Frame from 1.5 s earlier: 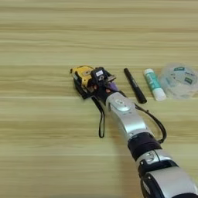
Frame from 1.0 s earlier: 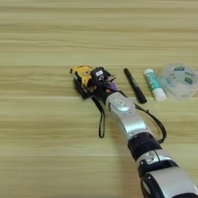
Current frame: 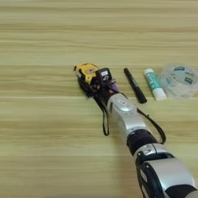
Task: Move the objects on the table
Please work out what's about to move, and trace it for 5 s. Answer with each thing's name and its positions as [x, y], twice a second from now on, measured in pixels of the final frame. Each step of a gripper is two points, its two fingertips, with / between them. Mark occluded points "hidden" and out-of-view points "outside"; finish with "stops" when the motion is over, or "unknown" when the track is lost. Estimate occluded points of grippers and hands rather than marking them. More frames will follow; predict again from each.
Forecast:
yellow and black tape measure: [88, 73] [93, 72] [99, 71] [105, 70] stops
green and white glue stick: [155, 85] [155, 85] [155, 85] [155, 85] [155, 85] [155, 85] [155, 85] [154, 85] [150, 85] [145, 84] [144, 84]
purple rectangular eraser: [117, 92] hidden hidden hidden [125, 92] stops
black two-finger gripper: [78, 77]/[98, 69] [83, 75]/[104, 68] [88, 74]/[111, 67] [93, 73]/[117, 66] [99, 63]/[125, 54] [127, 56]/[156, 44] [160, 71]/[190, 57] [162, 84]/[188, 68] [164, 91]/[188, 73] [163, 94]/[186, 75] [162, 91]/[180, 76]

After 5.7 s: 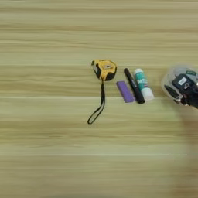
clear tape roll: [181, 83] [180, 80] [172, 66] [136, 53] [90, 67] [74, 78] [70, 79] [70, 82] stops
green and white glue stick: [144, 84] [144, 84] [144, 84] [144, 84] [144, 84] [144, 84] [144, 84] [144, 84] [144, 84] [147, 84] [158, 84]
black two-finger gripper: [164, 85]/[174, 75] [163, 83]/[173, 74] [153, 71]/[163, 64] [119, 62]/[127, 54] [78, 77]/[84, 68] [63, 89]/[69, 79] [59, 88]/[67, 74] [56, 84]/[70, 60] [98, 67]/[121, 49] [131, 72]/[160, 64] [138, 78]/[169, 76]

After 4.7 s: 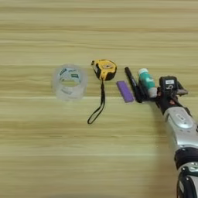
green and white glue stick: [149, 84] [165, 84] [176, 83] [181, 83] [180, 83] [177, 83] [171, 84] [163, 84] [152, 83] [147, 83] [146, 83]
black marker pen: [133, 85] [130, 84] [130, 84] [131, 84] [131, 84] [131, 84] [131, 84] [131, 84] [130, 84] [130, 84] [128, 84]
black two-finger gripper: [139, 79]/[170, 76] [138, 78]/[169, 75] [150, 71]/[182, 70] [182, 68]/[196, 70] [178, 80]/[196, 81] [173, 88]/[196, 86] [164, 87]/[188, 84] [154, 86]/[172, 83] [145, 85]/[158, 81] [140, 85]/[153, 81] [133, 85]/[155, 80]

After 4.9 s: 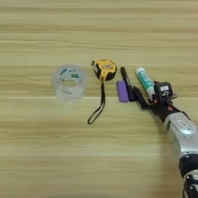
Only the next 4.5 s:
yellow and black tape measure: [105, 70] [105, 70] [105, 70] [105, 70] [105, 70] [105, 70] [105, 70] [109, 57] [149, 43] [176, 57]
black two-finger gripper: [134, 86]/[155, 81] [129, 80]/[155, 73] [117, 73]/[143, 65] [100, 65]/[123, 58] [94, 70]/[117, 61] [94, 73]/[116, 64] [95, 73]/[115, 64] [99, 60]/[120, 51] [137, 46]/[162, 40] [164, 58]/[189, 54]

